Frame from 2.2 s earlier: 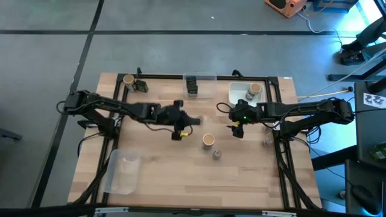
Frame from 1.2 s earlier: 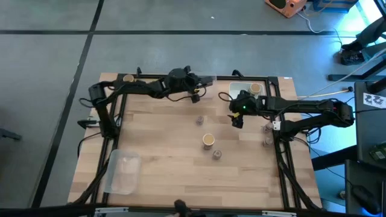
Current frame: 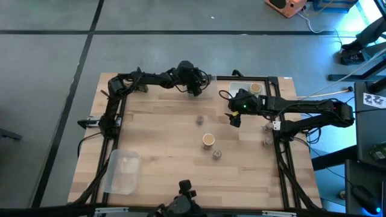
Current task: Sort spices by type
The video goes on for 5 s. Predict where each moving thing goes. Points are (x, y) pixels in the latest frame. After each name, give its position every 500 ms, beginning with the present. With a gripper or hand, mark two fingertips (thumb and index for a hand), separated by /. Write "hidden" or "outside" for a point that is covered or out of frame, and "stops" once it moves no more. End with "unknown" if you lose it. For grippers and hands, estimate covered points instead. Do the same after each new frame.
human hand: outside outside outside outside outside outside (133, 215)/(129, 202) (125, 212)/(121, 198) (117, 209)/(113, 194) (115, 206)/(112, 190) (116, 208)/(112, 195)
robot's left gripper: (204, 79)/(206, 82) (207, 79)/(208, 82) (205, 80)/(206, 83) (204, 79)/(206, 84) (202, 74)/(204, 80) (188, 71)/(190, 78) (161, 71)/(166, 80) (147, 74)/(150, 84) (142, 77)/(143, 87) stops

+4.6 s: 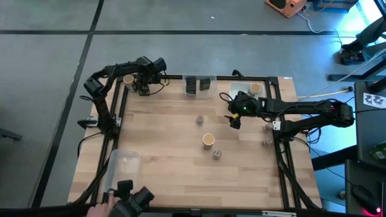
black spice tin: (142, 86) hidden hidden hidden hidden hidden hidden hidden hidden (207, 90) (207, 90)
human hand: (115, 207)/(112, 192) (116, 209)/(112, 196) outside outside outside outside (186, 216)/(184, 204) (187, 216)/(184, 204) outside outside outside
robot's left gripper: (141, 79)/(141, 86) (143, 79)/(143, 83) (162, 71)/(162, 76) (185, 77)/(185, 82) (198, 77)/(199, 82) (200, 83)/(201, 87) (200, 86)/(200, 91) (200, 85)/(201, 92) (203, 85)/(203, 93) (198, 91)/(199, 99) (190, 108)/(192, 117)

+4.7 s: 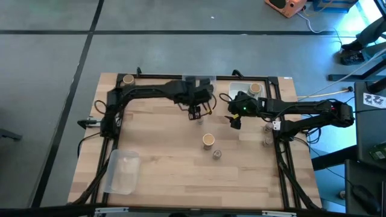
tall spice jar with tan lid: (208, 142) (208, 142) (208, 142) (208, 142) (208, 142) (208, 142) (209, 139) (219, 125) (234, 101) (235, 93) (235, 88)
robot's left gripper: (195, 97)/(197, 106) (188, 116)/(191, 124) (187, 126)/(189, 134) (193, 126)/(194, 134) stops
robot's right gripper: (225, 116)/(228, 103) (225, 117)/(228, 105) (218, 124)/(217, 111) (211, 142)/(207, 129) (209, 146)/(204, 133) (208, 148)/(204, 136) (206, 146)/(202, 136) (215, 129)/(215, 118) (231, 99)/(237, 89) (235, 88)/(242, 80) (232, 86)/(239, 79)

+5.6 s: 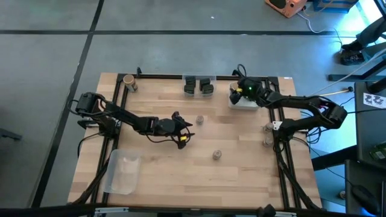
small glass spice shaker: (200, 121) (200, 121) (200, 121) (200, 121) (200, 121) (199, 120) (194, 125) (177, 133) (156, 144) (137, 155) (131, 158)
robot's left gripper: (193, 126)/(195, 134) (193, 126)/(195, 134) (193, 123)/(195, 131) (197, 115)/(201, 126) (199, 113)/(204, 123) (200, 114)/(203, 120) (199, 121)/(200, 126) (183, 129)/(184, 136) (162, 144)/(163, 150) (140, 158)/(142, 164) (134, 160)/(136, 165)
robot's right gripper: (231, 88)/(239, 83) (231, 89)/(239, 83) (232, 85)/(239, 77) (231, 86)/(238, 78) (231, 87)/(239, 79) (231, 87)/(239, 80) (231, 90)/(238, 82) (229, 93)/(234, 85) (219, 100)/(224, 91) (211, 109)/(214, 99) (208, 112)/(211, 102)

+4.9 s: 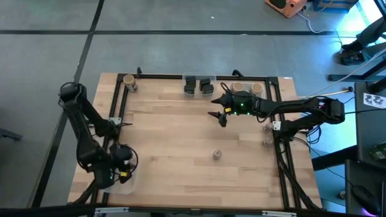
small glass spice shaker: (217, 155) (217, 155) (217, 155) (217, 155) (217, 155) (217, 155) (217, 155) (217, 155) (216, 155) (212, 155) (202, 157)
robot's left gripper: (133, 160)/(136, 165) (133, 157)/(136, 162) (133, 155)/(138, 162) (133, 155)/(137, 164) (158, 149)/(161, 158) (186, 142)/(187, 152) (201, 141)/(202, 151) (217, 145)/(217, 155) (219, 147)/(220, 157) (220, 150)/(220, 156) (215, 153)/(216, 159)
robot's right gripper: (208, 112)/(211, 102) (208, 111)/(212, 101) (208, 111)/(211, 101) (208, 111)/(212, 101) (210, 120)/(212, 109) (219, 129)/(220, 118) (225, 135)/(225, 124) (229, 139)/(229, 127) stops

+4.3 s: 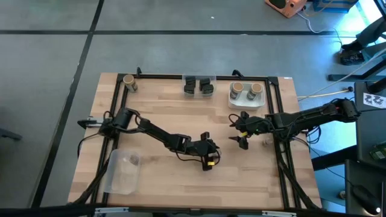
small glass spice shaker: (216, 154) (206, 156) (196, 158) (174, 163) (147, 169) (132, 171) stops
robot's left gripper: (219, 148)/(220, 156) (219, 151)/(219, 157) (203, 153)/(204, 160) (176, 157)/(178, 164) (146, 166)/(149, 172) (129, 168)/(133, 173) (130, 170)/(134, 174) (133, 169)/(136, 174) (133, 169)/(137, 174) (134, 167)/(137, 172) (134, 165)/(137, 170)

